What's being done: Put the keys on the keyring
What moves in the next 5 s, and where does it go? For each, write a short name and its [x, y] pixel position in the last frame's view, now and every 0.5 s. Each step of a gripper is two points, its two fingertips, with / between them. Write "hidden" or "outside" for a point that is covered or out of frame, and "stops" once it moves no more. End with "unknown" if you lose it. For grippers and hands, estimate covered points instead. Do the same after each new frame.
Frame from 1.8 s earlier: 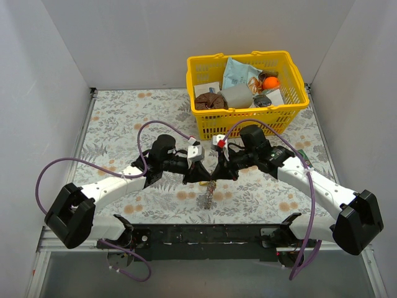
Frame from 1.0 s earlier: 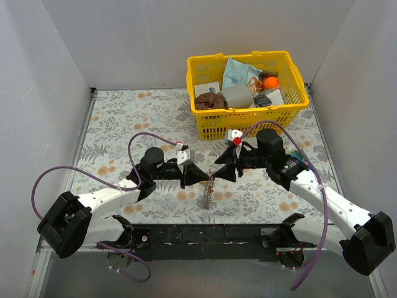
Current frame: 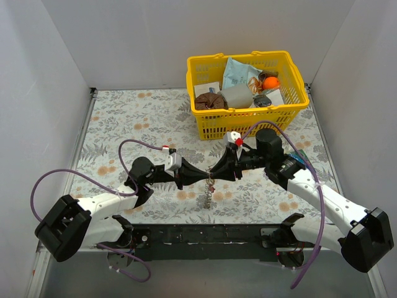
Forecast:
robot's left gripper: [209, 175]/[209, 176] [210, 171]/[211, 176] [210, 163]/[211, 173] [212, 173]/[212, 180] [214, 177]/[214, 182] [217, 178]/[216, 180] [217, 177]/[217, 178] [213, 180]/[213, 180] stops
robot's right gripper: [210, 176]/[210, 171] [210, 174]/[210, 174] [213, 177]/[213, 177] [216, 180]/[216, 180] [216, 179]/[216, 179] [216, 179]/[216, 179] [216, 181]/[217, 178] [217, 175]/[221, 164] [216, 181]/[217, 172] [215, 181]/[216, 175] [215, 181]/[215, 181]

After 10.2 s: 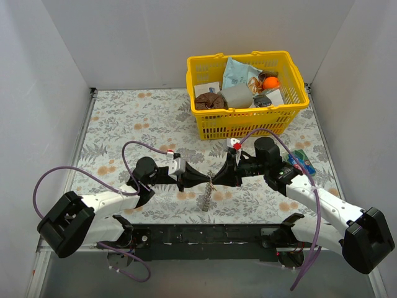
metal ring disc with tagged keys: [208, 192] [207, 194] [206, 194] [207, 194] [207, 193] [208, 193] [208, 194] [207, 194] [208, 194] [211, 197] [212, 199]
robot's left gripper: [210, 179]/[210, 180] [210, 180]/[210, 181] [210, 179]/[210, 181] [212, 167]/[212, 179] [214, 175]/[213, 185] [219, 178]/[218, 185] [220, 180]/[220, 183] [220, 181]/[219, 182] [216, 184]/[216, 185] [213, 186]/[213, 186] [214, 186]/[214, 187]
robot's right gripper: [212, 181]/[212, 180] [211, 182]/[211, 176] [210, 181]/[210, 181] [215, 177]/[215, 177] [218, 182]/[218, 182] [218, 180]/[218, 180] [219, 180]/[219, 180] [218, 180]/[218, 180] [217, 179]/[221, 169] [217, 183]/[219, 175] [218, 191]/[219, 183]

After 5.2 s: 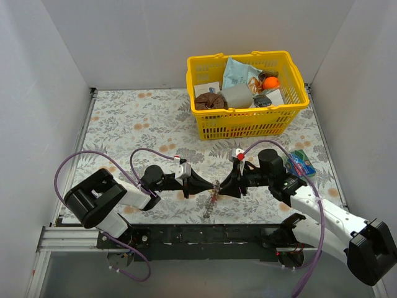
metal ring disc with tagged keys: [212, 200] [209, 201] [207, 202] [207, 203] [212, 199] [210, 196] [217, 189] [220, 184] [216, 186] stops
robot's left gripper: [214, 186]/[214, 187] [214, 188]/[214, 188] [214, 189]/[214, 190] [214, 190]/[214, 191] [214, 185]/[214, 186] [211, 183]/[211, 184] [222, 172]/[222, 173] [212, 179]/[213, 179] [202, 165]/[211, 184] [200, 140]/[217, 149] [173, 149]/[191, 146]
robot's right gripper: [218, 192]/[219, 186] [217, 190]/[217, 189] [215, 193]/[215, 193] [214, 193]/[214, 193] [217, 188]/[222, 174] [217, 186]/[225, 171] [221, 182]/[230, 166] [221, 181]/[231, 166] [221, 182]/[231, 167] [220, 179]/[232, 165] [232, 162]/[249, 155]

